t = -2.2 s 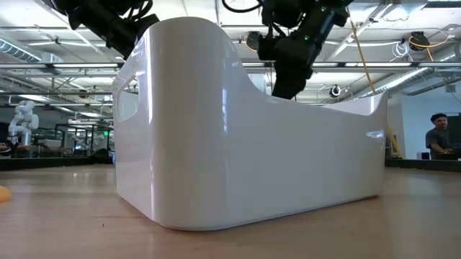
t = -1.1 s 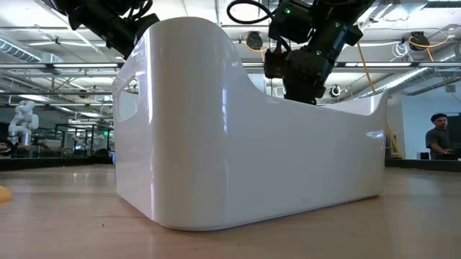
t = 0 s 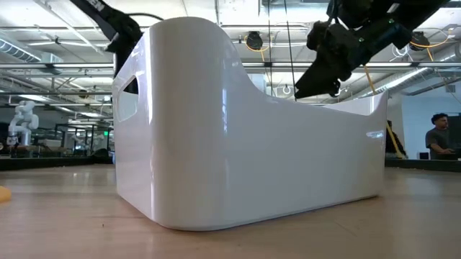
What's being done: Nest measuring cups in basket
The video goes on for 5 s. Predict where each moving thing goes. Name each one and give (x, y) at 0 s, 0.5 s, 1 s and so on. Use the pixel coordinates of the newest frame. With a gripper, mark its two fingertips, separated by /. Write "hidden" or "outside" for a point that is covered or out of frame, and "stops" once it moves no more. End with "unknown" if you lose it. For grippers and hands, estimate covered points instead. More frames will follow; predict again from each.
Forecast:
robot's left gripper: (132, 143)/(134, 145) (132, 162)/(133, 163) (130, 168)/(130, 168) (144, 138)/(144, 138) (177, 109)/(177, 109) (185, 105)/(185, 105) (186, 105)/(186, 105) (186, 105)/(186, 105) (186, 105)/(186, 104) (185, 106)/(188, 103) (184, 89)/(187, 86)
robot's right gripper: (297, 86)/(298, 94) (299, 89)/(299, 97) (299, 89)/(298, 96) (291, 81)/(290, 87) (261, 64)/(262, 66) (229, 75)/(232, 76) (217, 85)/(219, 87) (219, 87)/(220, 88) (221, 90)/(221, 90) (225, 95)/(226, 95) (238, 95)/(239, 96)

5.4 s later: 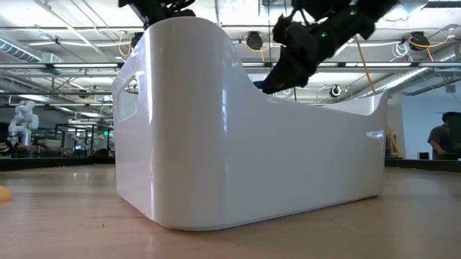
orange measuring cup: (1, 194) (1, 194) (1, 194) (1, 194) (1, 194) (1, 194) (1, 194) (1, 194) hidden hidden (118, 87)
robot's left gripper: (194, 76)/(198, 73) (198, 83)/(202, 79) (199, 83)/(202, 79) (198, 83)/(201, 79) (152, 97)/(152, 93) (60, 128)/(53, 122) outside outside outside (68, 136)/(68, 136) (163, 96)/(163, 96)
robot's right gripper: (264, 89)/(266, 92) (274, 109)/(276, 111) (276, 114)/(278, 117) (275, 132)/(278, 135) (279, 84)/(281, 92) (293, 78)/(295, 85) (294, 80)/(295, 86) (294, 80)/(296, 86) (294, 80)/(296, 87) (296, 85)/(298, 90) (297, 89)/(300, 94)

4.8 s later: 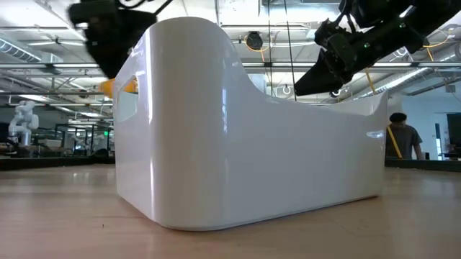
orange measuring cup: (118, 87) hidden (239, 85) (259, 99) hidden hidden hidden hidden hidden hidden hidden
robot's left gripper: (129, 110)/(129, 110) (198, 95)/(198, 94) (235, 110)/(235, 109) (245, 133)/(245, 132) (240, 138)/(240, 137) (241, 138)/(240, 137) (226, 80)/(225, 76) (188, 72)/(186, 66) (181, 85)/(180, 80) stops
robot's right gripper: (296, 86)/(298, 91) (298, 93)/(301, 97) (298, 95)/(303, 98) (298, 95)/(303, 98) (298, 95)/(303, 98) (298, 95)/(302, 98) (285, 73)/(287, 82) (270, 81)/(266, 96) (270, 113)/(269, 127) (266, 131)/(271, 143) (272, 154)/(276, 158)

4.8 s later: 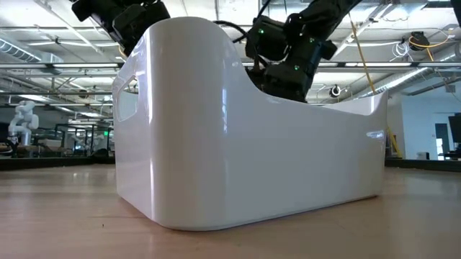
robot's right gripper: (267, 141)/(271, 152) (282, 158)/(284, 157) (286, 150)/(277, 148) (276, 146)/(265, 145) (277, 148)/(265, 146) (277, 151)/(268, 150) (278, 151)/(271, 150) (277, 151)/(271, 150) (275, 150)/(270, 149) (271, 140)/(266, 139) (273, 131)/(267, 131)

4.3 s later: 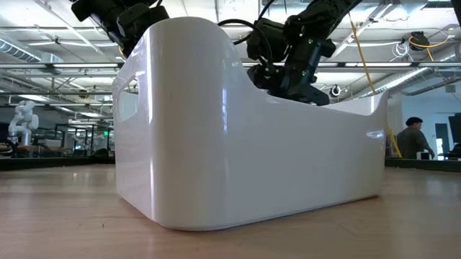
robot's left gripper: (177, 89)/(177, 83) (177, 90)/(177, 84) (177, 92)/(177, 88) (171, 80)/(172, 75) (165, 84)/(166, 78) (167, 85)/(168, 79) (168, 83)/(169, 76) (169, 82)/(170, 75) (154, 17)/(154, 16) (146, 25)/(146, 24) (111, 33)/(111, 33)
robot's right gripper: (273, 147)/(268, 146) (272, 133)/(266, 133) (272, 100)/(266, 102) (278, 54)/(268, 60) (288, 66)/(274, 73) (290, 130)/(273, 134) (300, 140)/(271, 144) (272, 30)/(252, 45) outside (355, 0)/(355, 0) (363, 11)/(363, 11)

